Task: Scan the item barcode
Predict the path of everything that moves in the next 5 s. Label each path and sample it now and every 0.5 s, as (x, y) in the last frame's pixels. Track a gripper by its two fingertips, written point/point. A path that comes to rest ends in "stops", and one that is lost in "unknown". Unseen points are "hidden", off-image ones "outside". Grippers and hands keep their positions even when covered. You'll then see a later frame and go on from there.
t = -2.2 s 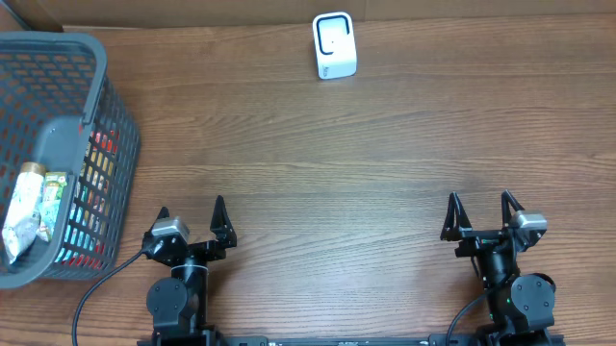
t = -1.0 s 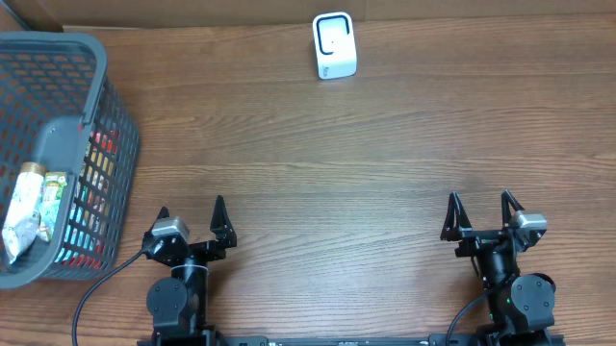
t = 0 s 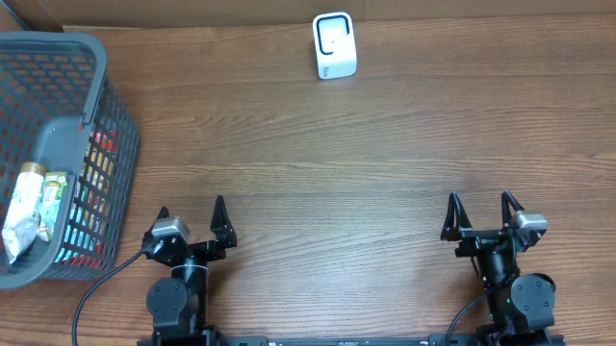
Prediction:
robot's left gripper: (171, 208)/(218, 200) (171, 208)/(218, 199) (171, 208)/(218, 200) (171, 208)/(218, 199) (180, 205)/(227, 201) (170, 201)/(223, 200) (161, 198)/(217, 197) (154, 154)/(215, 157) (144, 115)/(207, 112) (158, 120)/(217, 117) (155, 121)/(215, 116)

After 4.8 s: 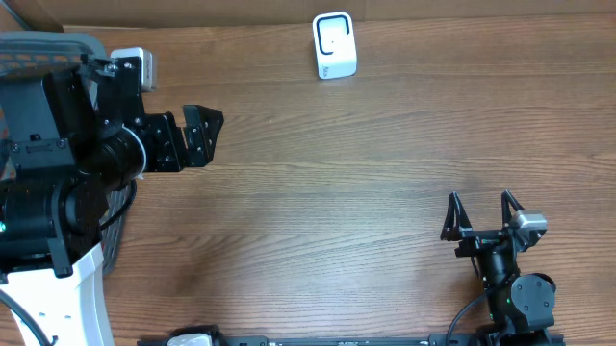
teal packet: hidden (65, 229) (65, 229) (65, 229) (65, 229) (65, 229) (59, 218) (48, 200) (37, 183) (58, 85) (212, 108)
robot's left gripper: (159, 121)/(218, 118) (112, 108)/(179, 95) (3, 159)/(53, 116) outside/(27, 146) outside/(18, 168) (17, 222)/(42, 184) (50, 243)/(82, 207) (75, 233)/(80, 228) (40, 182)/(42, 180) (61, 86)/(64, 85) (219, 109)/(223, 109)

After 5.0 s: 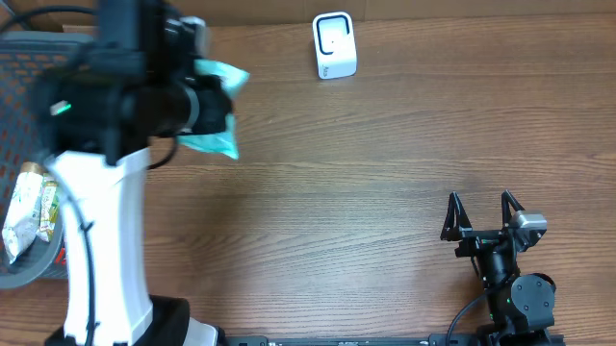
teal packet: (212, 108) (298, 151) (357, 193) stops
spaghetti pack with red ends: (91, 197) (91, 197) (91, 197) hidden (91, 197) (91, 197) (91, 197) (89, 194) (75, 170) (71, 127) (104, 95)
robot's left gripper: (219, 109)/(223, 109) (304, 151)/(307, 151) (326, 183)/(360, 186) (178, 86)/(231, 68) (14, 177)/(51, 132) (44, 185)/(81, 153) (78, 190)/(112, 170) (90, 183)/(98, 179) (85, 176)/(87, 175) (31, 110)/(31, 110) (34, 63)/(34, 63)

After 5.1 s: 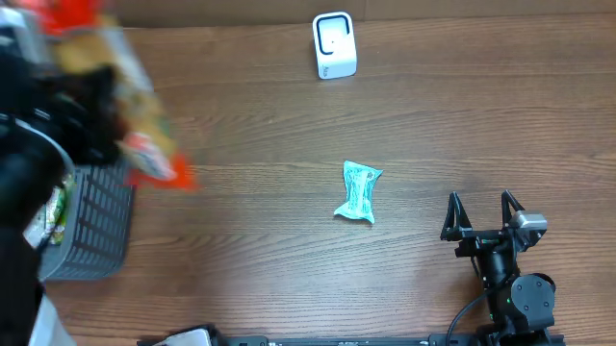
spaghetti pack with red ends: (111, 88) (218, 127) (324, 165) (323, 174) (322, 183) stops
green pouch: (58, 208) (58, 208) (58, 208) (58, 208) (58, 208) (58, 208) (58, 208) hidden hidden hidden (75, 190)
robot's left gripper: (105, 75)/(105, 75) (268, 104)/(268, 104) (323, 150)/(324, 150) (306, 136)/(324, 132) (70, 135)/(134, 102) (20, 188)/(70, 145) (11, 197)/(56, 153) (20, 190)/(68, 162) (38, 211)/(81, 189) (57, 220)/(87, 203) (80, 205)/(81, 204)

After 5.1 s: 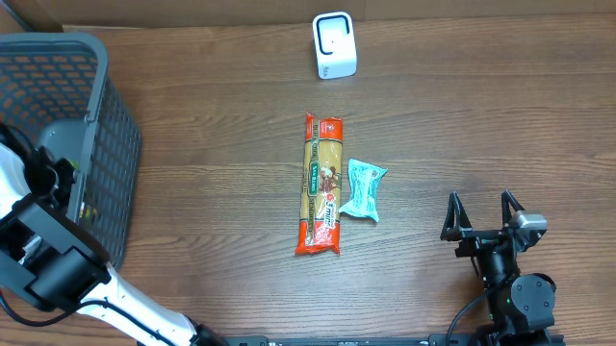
green pouch: (75, 190) (21, 86) (140, 63) (220, 123) (286, 175) (289, 190) stops
robot's left gripper: (82, 197)/(83, 196) (33, 98)/(33, 98) (155, 85)/(156, 84) (258, 120)/(259, 120) (285, 185)/(296, 183) (270, 183)/(304, 180) (139, 103)/(204, 94) outside/(4, 122) (6, 201)/(51, 162) (18, 198)/(67, 174) (13, 194)/(66, 184)

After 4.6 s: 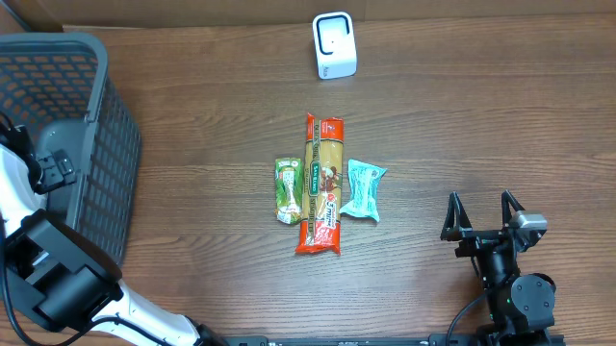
white tube with gold cap: (29, 214) (33, 215) (39, 216) (51, 212) (64, 192) (66, 159) (76, 133) (156, 152) (229, 174) (248, 195) (257, 196)
robot's left gripper: (18, 197)/(68, 177) (8, 197)/(61, 186) (27, 212)/(63, 203) (52, 209)/(53, 208) (77, 158)/(77, 157) (52, 100)/(52, 100) (71, 116)/(71, 116) (183, 127)/(183, 127) (244, 161)/(245, 161) (258, 185)/(258, 185) (264, 181)/(265, 181)

